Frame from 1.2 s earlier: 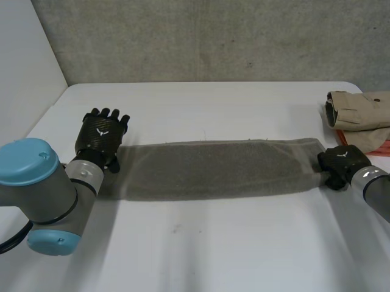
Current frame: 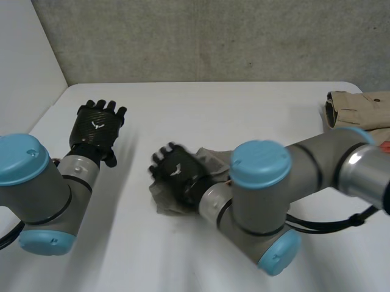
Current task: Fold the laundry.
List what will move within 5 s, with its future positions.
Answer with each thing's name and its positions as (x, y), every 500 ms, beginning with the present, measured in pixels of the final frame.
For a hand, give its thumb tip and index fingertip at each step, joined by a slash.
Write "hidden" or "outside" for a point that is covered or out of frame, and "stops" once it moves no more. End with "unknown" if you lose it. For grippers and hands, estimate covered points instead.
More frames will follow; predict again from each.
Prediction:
gray towel: (217, 183) (218, 183) (223, 182) (220, 181) (213, 182) (208, 183) (206, 184) (206, 183) (209, 180) (224, 170) (239, 160)
left black robot hand: (112, 164)/(123, 109) (162, 169)/(178, 111) (186, 178)/(198, 122) (164, 172)/(169, 122) (162, 166)/(172, 112) (167, 178)/(178, 124) (179, 198)/(193, 147) (183, 159)/(216, 98) stops
right black robot hand: (172, 198)/(152, 170) (277, 214)/(260, 171) (284, 217)/(268, 178) (275, 211)/(256, 172) (240, 192)/(223, 141) (227, 189)/(211, 134) (236, 210)/(222, 160) (222, 223)/(202, 167) (219, 211)/(202, 162) (235, 195)/(221, 153) (250, 180)/(240, 144)

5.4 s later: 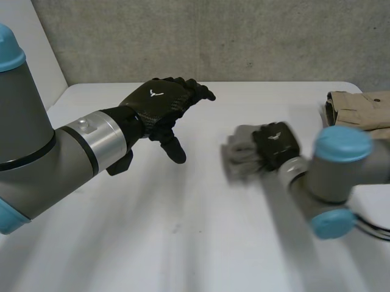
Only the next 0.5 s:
gray towel: (250, 151) (333, 29)
robot's right hand: (277, 154) (366, 11)

